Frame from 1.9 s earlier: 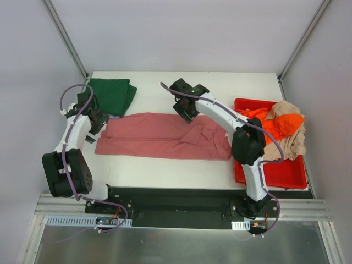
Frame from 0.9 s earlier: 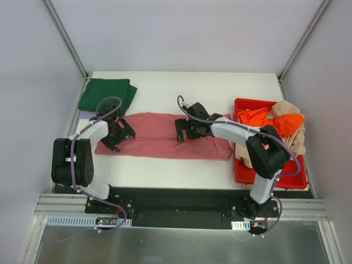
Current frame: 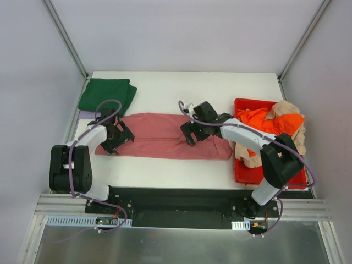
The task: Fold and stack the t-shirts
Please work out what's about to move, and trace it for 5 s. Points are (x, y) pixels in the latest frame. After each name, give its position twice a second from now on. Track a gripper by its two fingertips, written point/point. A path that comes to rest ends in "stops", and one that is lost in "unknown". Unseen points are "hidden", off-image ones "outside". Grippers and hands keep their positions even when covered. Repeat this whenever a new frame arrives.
robot's right gripper: (188, 143)/(201, 134) (190, 142)/(196, 135) (195, 140)/(196, 139) (189, 127)/(189, 127) (185, 122)/(187, 119) (188, 129)/(202, 118) (202, 136)/(216, 125) (216, 119)/(231, 111) (203, 132)/(219, 127) (202, 132)/(212, 133) (207, 131)/(207, 131)

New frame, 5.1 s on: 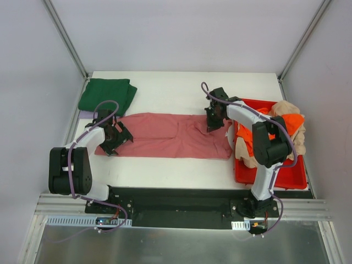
pink t-shirt: (164, 135) (164, 135) (164, 135) (165, 135) (165, 133) (168, 135) (172, 141) (172, 141) (173, 139) (179, 131) (183, 126)
robot's left gripper: (117, 153)/(131, 141) (117, 153)/(131, 141) (116, 152)/(131, 141) (117, 138)/(131, 126) (120, 137)/(134, 125) (141, 168)/(154, 155) (150, 167)/(164, 155) (132, 164)/(148, 153) (130, 172)/(146, 163) (139, 169)/(155, 162) (152, 172)/(166, 169)
robot's right gripper: (208, 131)/(208, 131) (210, 124)/(210, 124) (206, 120)/(222, 119) (192, 146)/(208, 144) (193, 146)/(208, 146) (193, 116)/(207, 117) (194, 103)/(208, 104) (175, 152)/(191, 148) (175, 146)/(191, 143) (185, 121)/(201, 121) (203, 127)/(221, 126)

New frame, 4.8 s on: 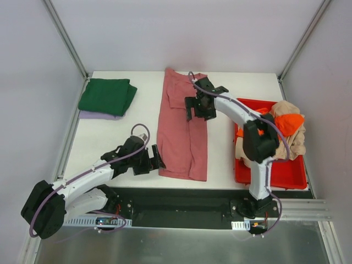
pink t-shirt: (183, 126) (183, 126) (183, 126) (183, 126) (183, 127) (182, 129) (181, 131) (180, 135) (179, 130) (180, 120) (180, 117)
robot's left gripper: (149, 171)/(165, 166) (152, 172)/(163, 169) (151, 169)/(160, 166) (157, 169)/(163, 167) (161, 169)/(162, 169) (159, 174)/(159, 174) (157, 176)/(158, 176) (158, 181)/(159, 181) (159, 172)/(159, 171) (159, 141)/(159, 141) (159, 126)/(159, 126)
robot's right gripper: (188, 120)/(205, 119) (211, 144)/(227, 146) (187, 162)/(203, 158) (196, 167)/(213, 166) (197, 174)/(214, 173) (195, 180)/(206, 181) (195, 185)/(202, 186) (200, 186)/(200, 186) (201, 174)/(201, 174) (205, 141)/(205, 141) (204, 126)/(204, 126)

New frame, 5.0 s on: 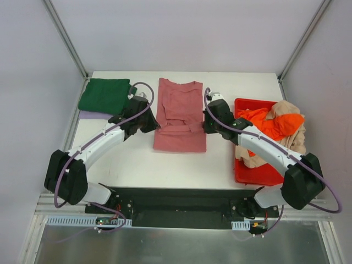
pink t-shirt: (180, 117) (180, 115) (180, 114) (180, 114) (180, 114) (180, 114) (180, 114) (180, 114) (180, 114) (178, 123) (177, 141)
robot's left gripper: (159, 126)/(159, 126) (159, 118)/(160, 118) (161, 116)/(161, 116) (150, 119)/(166, 112) (138, 141)/(154, 133) (137, 144)/(153, 136) (143, 146)/(155, 140) (152, 145)/(157, 142) (156, 144)/(156, 144) (154, 148)/(155, 148) (148, 156)/(148, 156)
robot's right gripper: (204, 126)/(204, 126) (202, 117)/(202, 117) (201, 116)/(201, 116) (195, 114)/(206, 116) (171, 127)/(184, 126) (164, 102)/(177, 102) (199, 116)/(215, 116) (203, 143)/(217, 146) (198, 145)/(207, 147) (198, 152)/(198, 152) (198, 172)/(198, 172)

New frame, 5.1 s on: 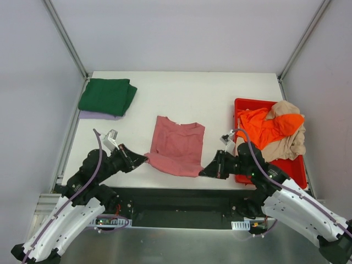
pink t-shirt: (177, 147) (176, 144) (175, 142) (175, 140) (175, 140) (175, 139) (175, 139) (177, 140) (180, 141) stops
robot's left gripper: (146, 157)/(147, 157) (145, 149)/(145, 149) (145, 131)/(146, 131) (149, 118)/(150, 118) (153, 117)/(156, 116) (147, 119)/(163, 113) (160, 124)/(175, 118) (162, 124)/(177, 118) (156, 130)/(173, 127) (148, 143)/(165, 140) (154, 142)/(168, 139)
robot's right gripper: (199, 174)/(199, 174) (198, 163)/(198, 163) (201, 143)/(201, 143) (204, 133)/(204, 133) (202, 130)/(207, 133) (193, 123)/(205, 128) (186, 125)/(198, 130) (189, 126)/(202, 131) (196, 131)/(212, 130) (217, 148)/(234, 148) (221, 148)/(237, 150)

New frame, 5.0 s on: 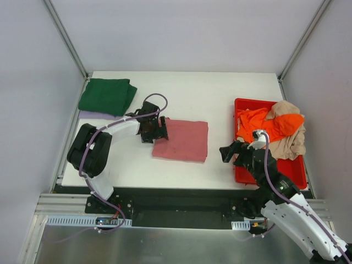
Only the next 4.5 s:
pink t-shirt: (181, 141) (186, 141) (171, 135) (139, 106) (124, 90) (119, 83) (116, 83) (111, 88) (106, 91) (105, 92)
robot's left gripper: (154, 142)/(168, 139) (169, 141)/(170, 141) (151, 129)/(152, 129) (124, 98)/(125, 98) (116, 79)/(117, 80) (109, 67)/(110, 67) (107, 70)/(108, 71) (96, 74)/(97, 75) (85, 77)/(101, 82) (85, 78)/(107, 71)
robot's right gripper: (221, 148)/(237, 150) (226, 146)/(243, 149) (229, 146)/(247, 149) (231, 148)/(250, 150) (237, 146)/(256, 150) (239, 145)/(258, 150) (240, 145)/(259, 150) (240, 146)/(259, 151) (242, 145)/(260, 151) (230, 152)/(249, 154)

